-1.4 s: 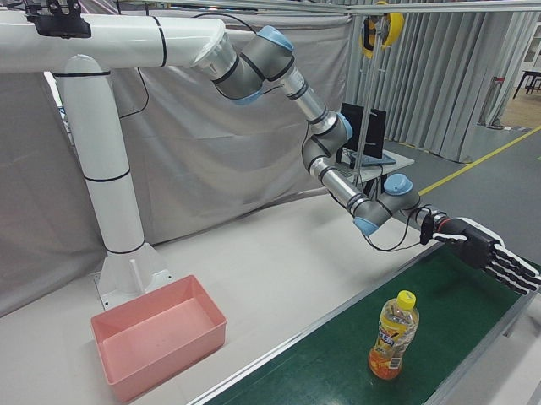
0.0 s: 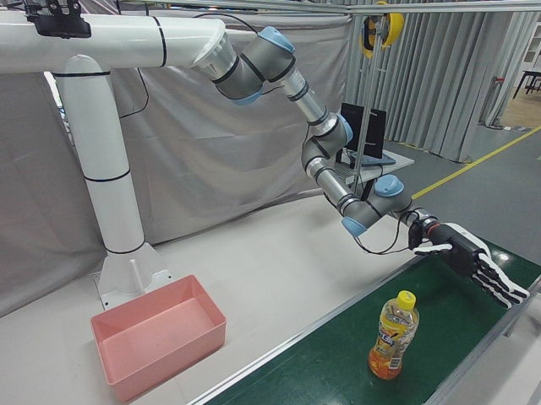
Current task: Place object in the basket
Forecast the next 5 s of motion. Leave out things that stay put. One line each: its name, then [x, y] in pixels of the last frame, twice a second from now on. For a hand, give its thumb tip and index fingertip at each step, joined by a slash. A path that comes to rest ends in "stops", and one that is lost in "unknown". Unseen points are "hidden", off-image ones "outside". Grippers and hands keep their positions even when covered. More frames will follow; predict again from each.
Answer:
orange drink bottle with yellow cap: [393, 337] [393, 337] [393, 337] [393, 337] [393, 337] [390, 337] [387, 337] [375, 331] [346, 315] [316, 299] [223, 287]
black and white robot hand: [414, 251]/[528, 294] [399, 267]/[516, 320] [388, 275]/[506, 334] [380, 278]/[497, 338] [361, 292]/[474, 361] [352, 298]/[438, 355] [343, 303]/[402, 349] [330, 304]/[368, 340] [311, 299]/[336, 326] [292, 294]/[304, 311] [212, 275]/[207, 301]

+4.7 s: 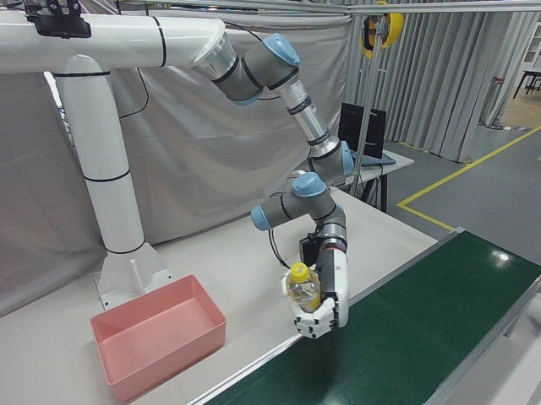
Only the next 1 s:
orange drink bottle with yellow cap: [306, 293] [180, 284] [150, 286]
black and white robot hand: [285, 292]/[293, 306] [173, 266]/[161, 298] [144, 268]/[132, 301]

